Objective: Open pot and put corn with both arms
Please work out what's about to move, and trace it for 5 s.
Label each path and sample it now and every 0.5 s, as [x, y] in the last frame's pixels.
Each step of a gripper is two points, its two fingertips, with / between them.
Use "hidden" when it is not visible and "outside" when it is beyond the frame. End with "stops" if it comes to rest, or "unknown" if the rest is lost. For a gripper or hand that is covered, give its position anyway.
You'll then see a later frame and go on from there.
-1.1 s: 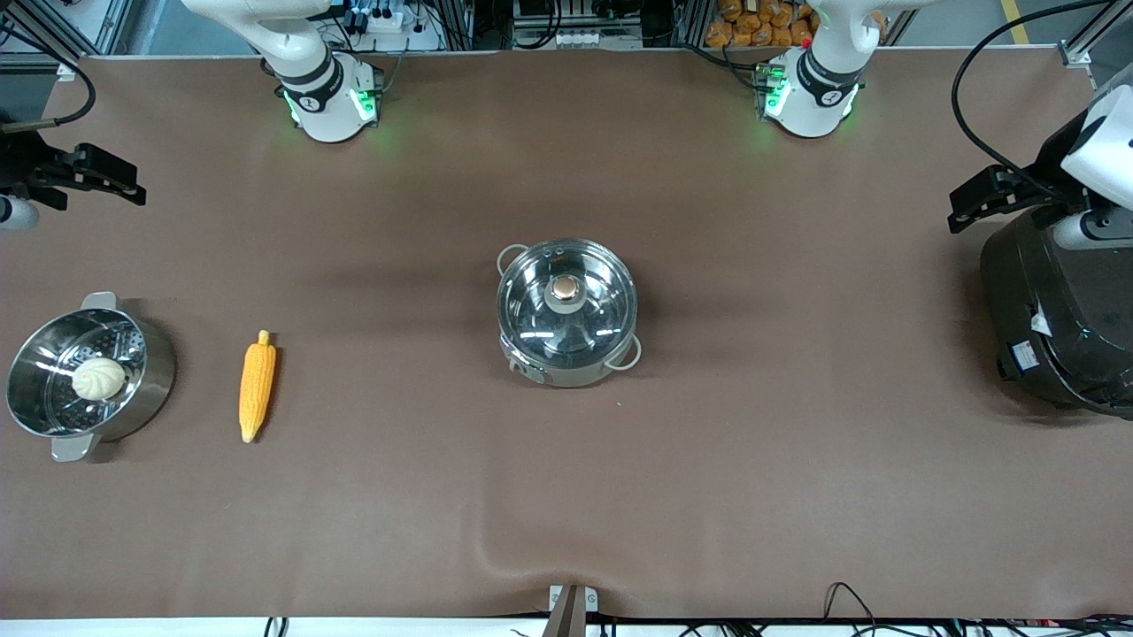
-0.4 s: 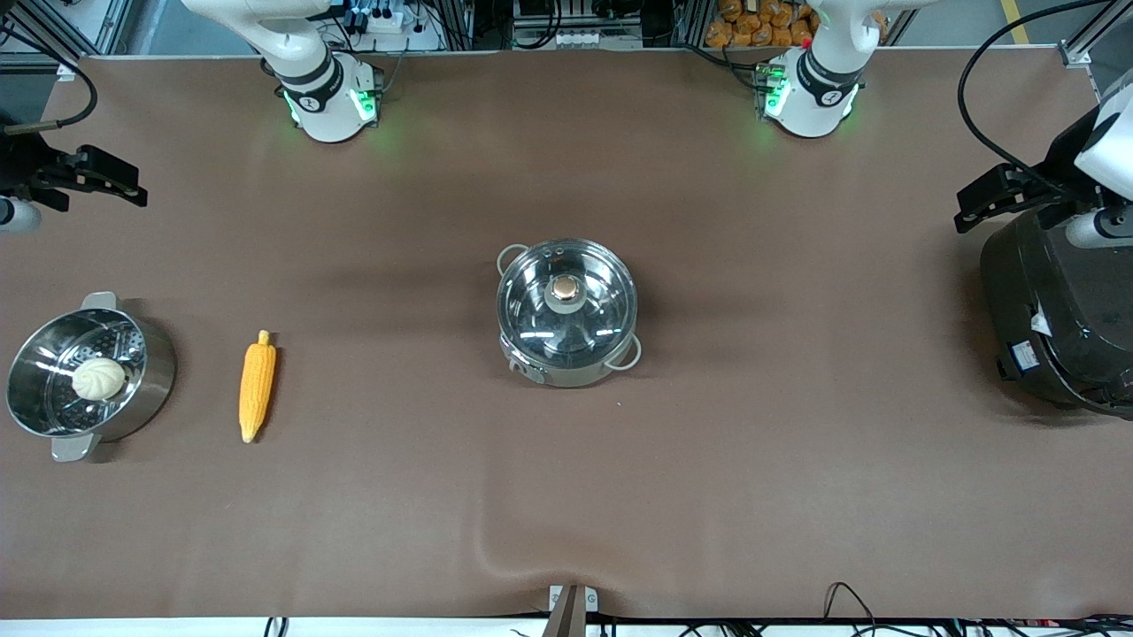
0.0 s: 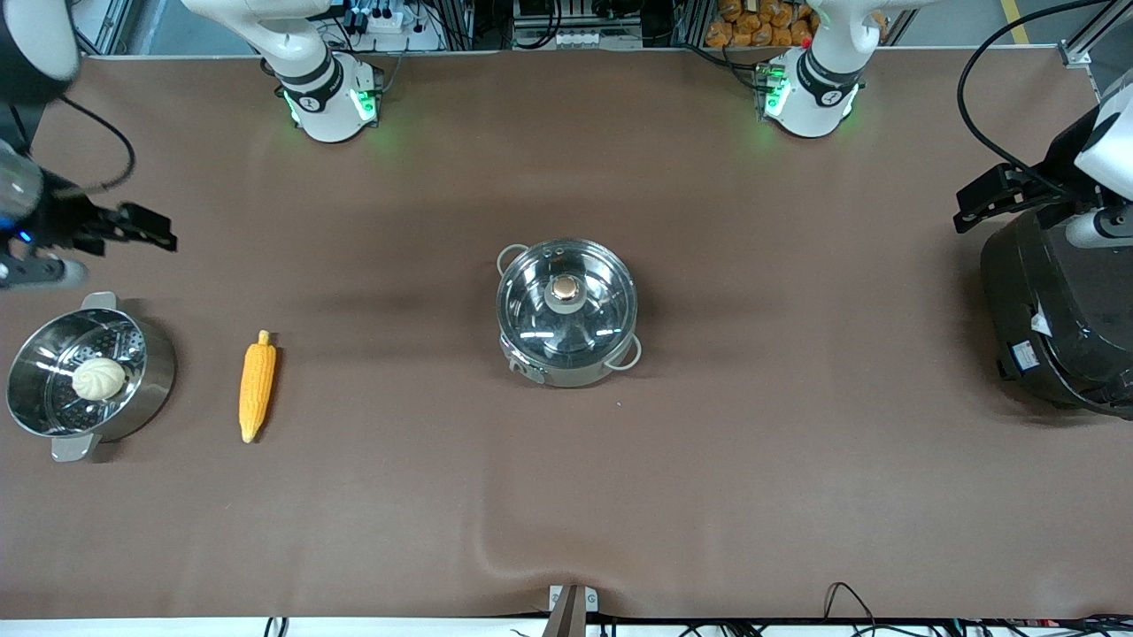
yellow corn cob: [257, 386] [257, 386] [257, 386] [257, 386] [257, 386] [255, 387] [256, 388] [263, 385] [269, 382] [325, 365] [430, 333]
glass pot lid with knob: [566, 301] [566, 301] [566, 301] [566, 301] [566, 301] [566, 301] [567, 301] [569, 302] [571, 302] [626, 312] [734, 330]
robot's left gripper: [960, 227]/[1037, 222] [951, 229]/[1027, 225] [830, 249]/[900, 244] [635, 275]/[695, 258] [557, 298]/[608, 276] [540, 301]/[589, 281] [548, 306]/[585, 290] [554, 304]/[578, 294] [555, 303]/[579, 293] [609, 284]/[639, 275] [801, 311]/[833, 303]
robot's right gripper: [108, 251]/[174, 246] [161, 303]/[220, 299] [181, 322]/[236, 318] [223, 370]/[273, 362] [223, 377]/[268, 370] [240, 390]/[268, 380] [242, 398]/[260, 390] [235, 401]/[253, 390] [256, 388]/[274, 377] [277, 370]/[294, 357] [361, 334]/[376, 318]

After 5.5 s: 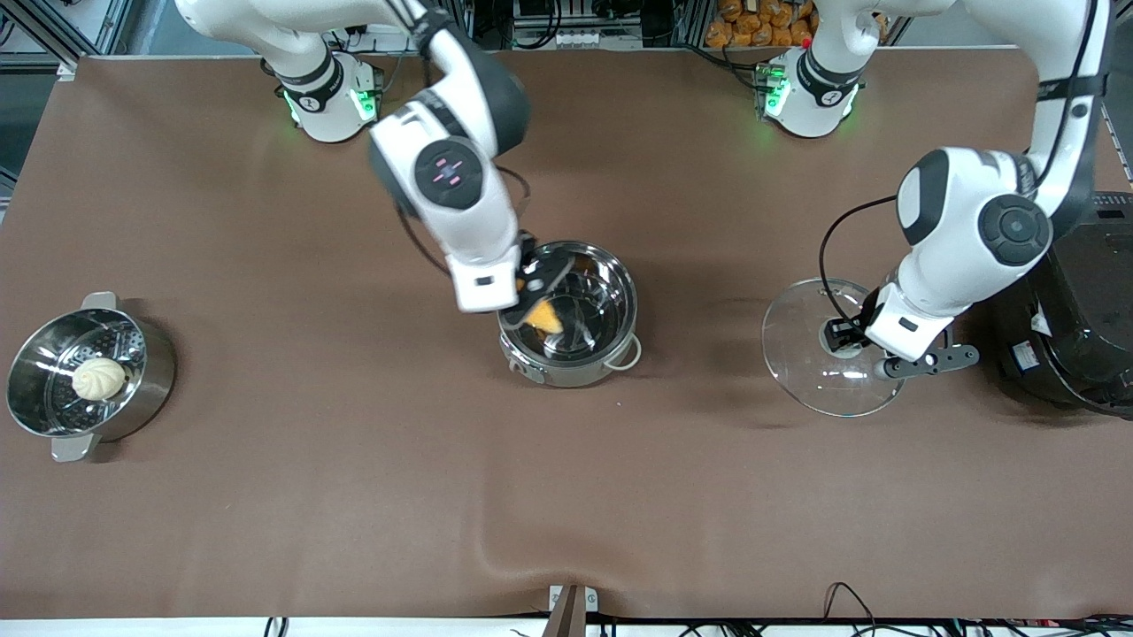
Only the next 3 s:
yellow corn cob: [526, 304] [567, 311] stops
robot's left gripper: [835, 348]/[861, 343] [832, 341]/[855, 337] [828, 348]/[862, 341] [886, 339]/[944, 329] [945, 288]/[1014, 278] [989, 262]/[1063, 254] [972, 257]/[1049, 250]
robot's right gripper: [503, 300]/[517, 283] [552, 318]/[564, 302] [559, 317]/[573, 297] [443, 326]/[487, 289] [234, 333]/[294, 308] [106, 240]/[175, 228] [70, 211]/[138, 208]

